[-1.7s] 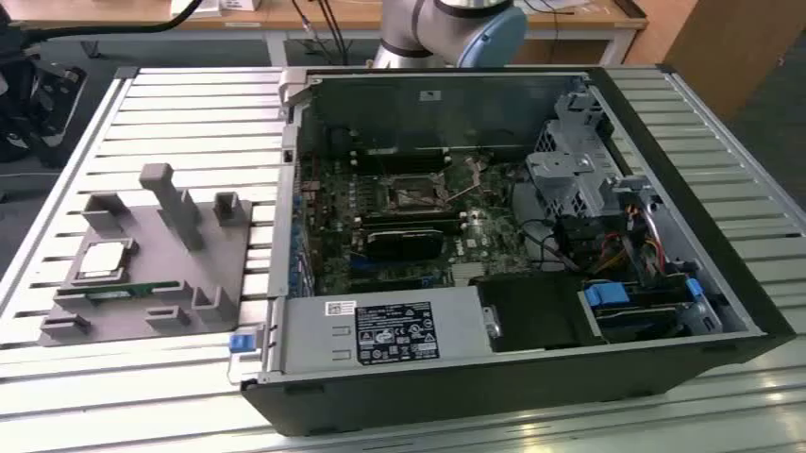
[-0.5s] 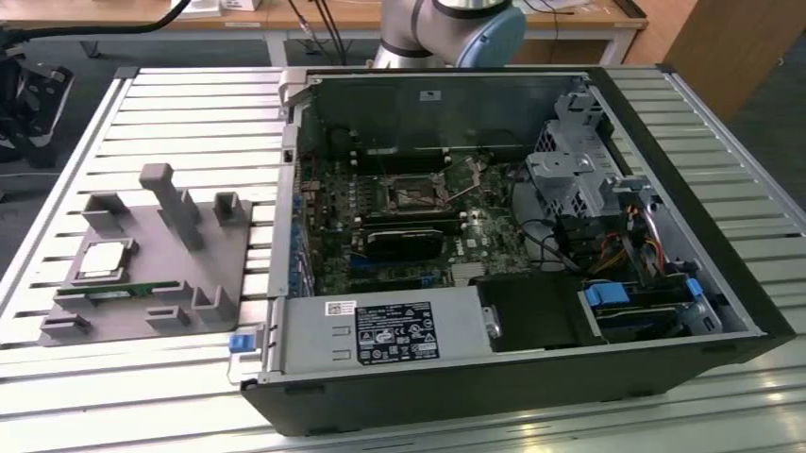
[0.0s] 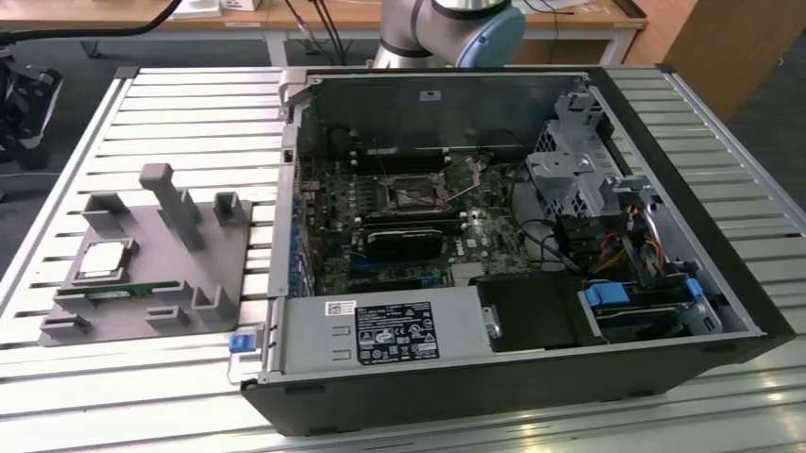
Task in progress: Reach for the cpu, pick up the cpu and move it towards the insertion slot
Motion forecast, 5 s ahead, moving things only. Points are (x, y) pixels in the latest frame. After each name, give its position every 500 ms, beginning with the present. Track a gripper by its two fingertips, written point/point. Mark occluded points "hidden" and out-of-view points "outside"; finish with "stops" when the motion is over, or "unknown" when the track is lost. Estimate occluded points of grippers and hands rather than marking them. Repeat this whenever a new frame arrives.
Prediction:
black robot gripper: (0, 171)/(37, 166) (0, 173)/(37, 168) (7, 176)/(45, 170) (19, 179)/(58, 174) (24, 184)/(65, 179) (28, 188)/(72, 185) (28, 191)/(81, 190) (30, 194)/(83, 193) (33, 197)/(86, 196) (35, 201)/(88, 199) (34, 207)/(92, 203)

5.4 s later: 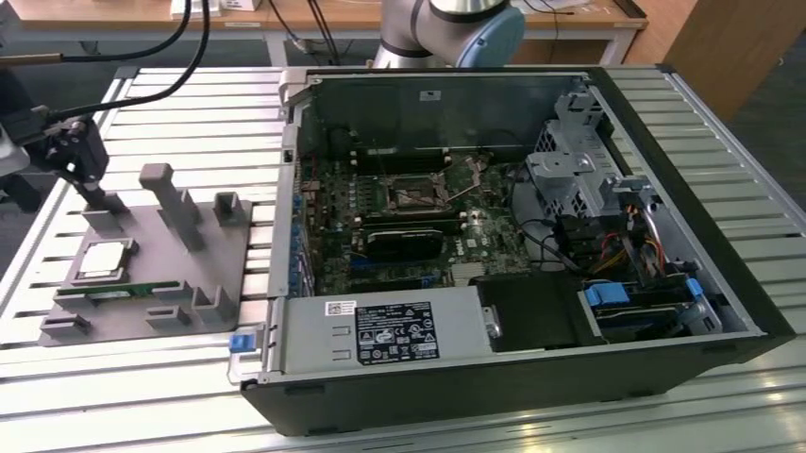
black robot gripper: (32, 210)/(96, 206) (28, 214)/(98, 209) (26, 217)/(100, 212) (27, 221)/(102, 217) (30, 225)/(103, 220) (32, 228)/(103, 223) (33, 231)/(104, 226) (34, 233)/(104, 228) (35, 236)/(106, 231) (37, 239)/(108, 234) (40, 241)/(110, 236)

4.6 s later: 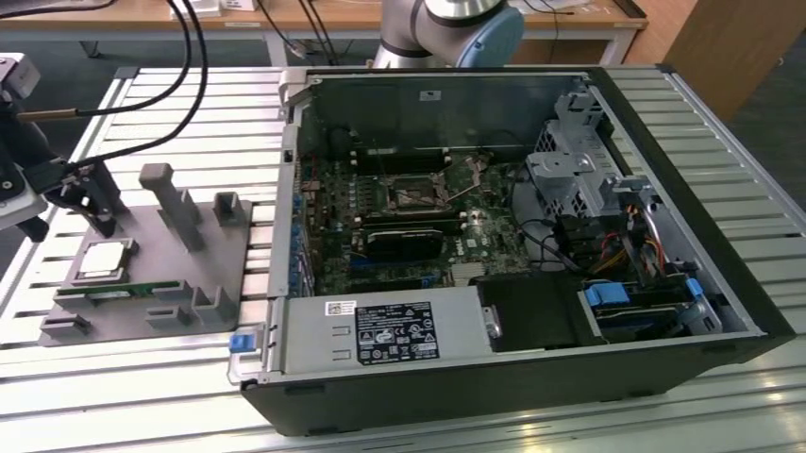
black robot gripper: (38, 239)/(108, 234) (41, 242)/(110, 237) (44, 244)/(112, 239) (47, 247)/(115, 242) (49, 249)/(117, 244) (52, 252)/(119, 247) (54, 254)/(121, 249) (56, 256)/(123, 251) (59, 259)/(125, 254) stops

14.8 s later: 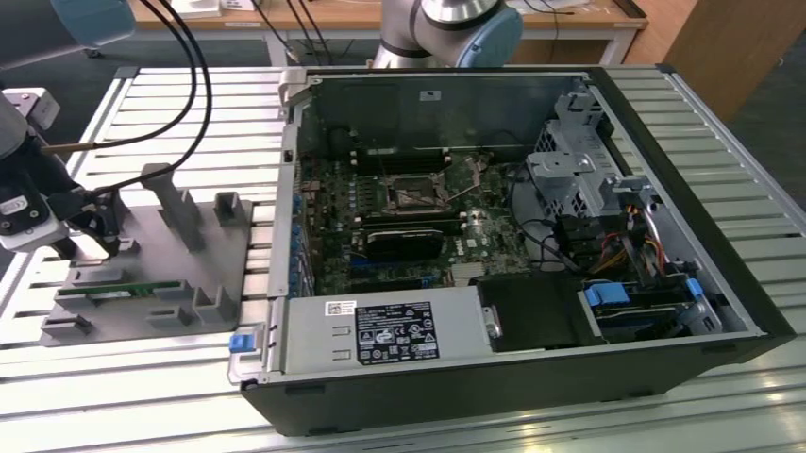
silver square CPU: (89, 247) (88, 245) (86, 244) (85, 243) (84, 242) (82, 239) (79, 237) (78, 235) (76, 232) (73, 229) (66, 222)
black robot gripper: (67, 257)/(113, 253) (65, 255)/(112, 251) (64, 254)/(110, 250) (63, 253)/(109, 249) (62, 252)/(108, 248) (59, 249)/(106, 246) (57, 247)/(103, 243) (56, 246)/(102, 242) (53, 244)/(101, 239) (49, 240)/(98, 235) (41, 233)/(91, 228)

